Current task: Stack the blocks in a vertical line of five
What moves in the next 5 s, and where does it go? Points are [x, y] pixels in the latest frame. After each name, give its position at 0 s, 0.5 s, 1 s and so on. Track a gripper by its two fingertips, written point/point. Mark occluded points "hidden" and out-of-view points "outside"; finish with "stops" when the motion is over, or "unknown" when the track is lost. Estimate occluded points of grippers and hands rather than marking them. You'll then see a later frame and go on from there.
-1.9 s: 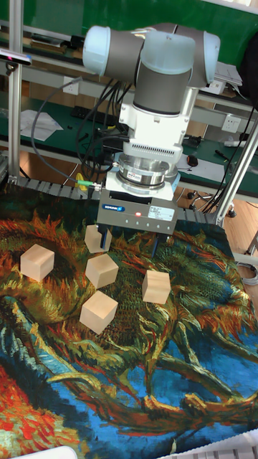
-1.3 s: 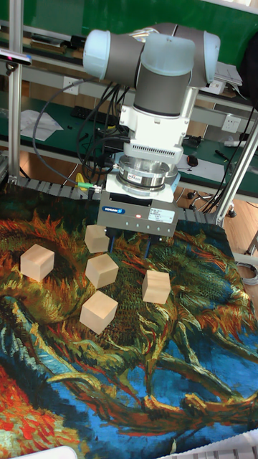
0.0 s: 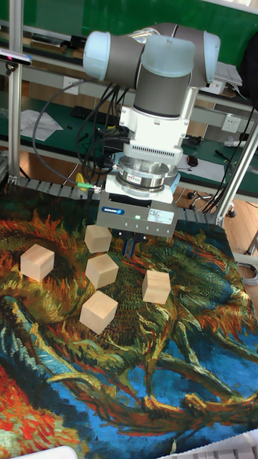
parallel gripper with blue fingers: [126, 256]/[130, 257] [128, 257]/[132, 258] [132, 255]/[137, 256] [139, 253]/[144, 253] [135, 255]/[139, 256] [125, 259]/[129, 260] [126, 263]/[131, 263] [130, 265]/[134, 265] [134, 266]/[138, 266] [140, 266]/[144, 266] [146, 266]/[150, 267]

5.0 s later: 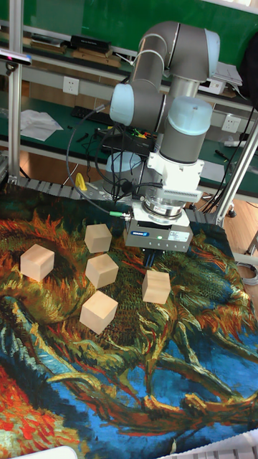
parallel gripper with blue fingers: [146, 266]/[150, 267] [147, 268]/[151, 268] [146, 269]/[150, 269] [137, 266]/[142, 267] [129, 264]/[133, 265] [128, 265]/[132, 266] [130, 267]/[134, 267] [133, 269]/[137, 269] [132, 269]/[136, 269] [131, 269]/[135, 269] [132, 270]/[136, 271]

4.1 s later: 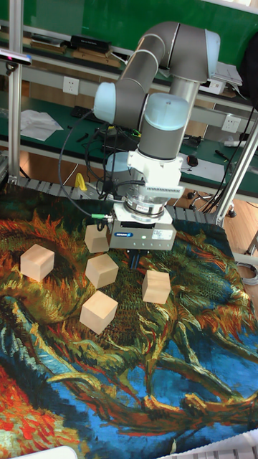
parallel gripper with blue fingers: [131, 269]/[135, 269] [130, 269]/[134, 269] [135, 272]/[139, 272] [147, 278]/[151, 278] [155, 281]/[165, 282] [157, 282]/[178, 284] [149, 280]/[180, 284] [141, 278]/[182, 284] [139, 279]/[181, 285] [140, 282]/[178, 287] [140, 285]/[176, 289]

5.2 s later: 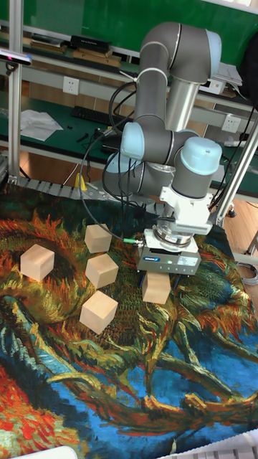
parallel gripper with blue fingers: [141, 286]/[175, 290] [141, 286]/[175, 290] [142, 286]/[174, 290] [144, 286]/[171, 289] [144, 287]/[170, 289] [144, 287]/[169, 290] [142, 286]/[168, 289] [141, 286]/[166, 289] [143, 286]/[168, 288] [144, 287]/[172, 289] [145, 290]/[177, 289]

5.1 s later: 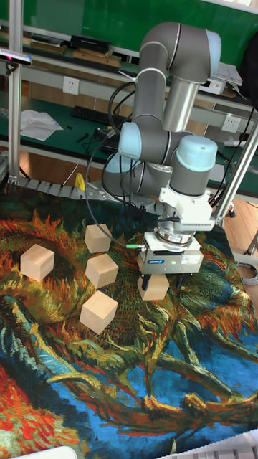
parallel gripper with blue fingers: [145, 290]/[179, 289] [143, 290]/[176, 288] [140, 283]/[172, 281] [139, 283]/[171, 281] [138, 286]/[171, 285] [138, 287]/[171, 287] [138, 287]/[171, 286] [138, 288]/[169, 287] [139, 288]/[168, 287] [139, 289]/[166, 288] [139, 285]/[166, 284]

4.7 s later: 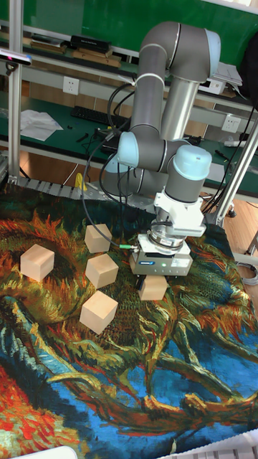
wooden cube block: [152, 285] [153, 279] [153, 273] [151, 268] [141, 260] [131, 252] [131, 251] [135, 251] [139, 252] [126, 253] [113, 254]
parallel gripper with blue fingers: [139, 289]/[165, 288] [140, 283]/[166, 281] [140, 276]/[167, 274] [139, 270]/[165, 268] [130, 263]/[154, 259] [121, 256]/[144, 249] [122, 255]/[143, 247] [126, 256]/[146, 247] [130, 257]/[149, 248] [116, 258]/[137, 249] [102, 259]/[124, 250]

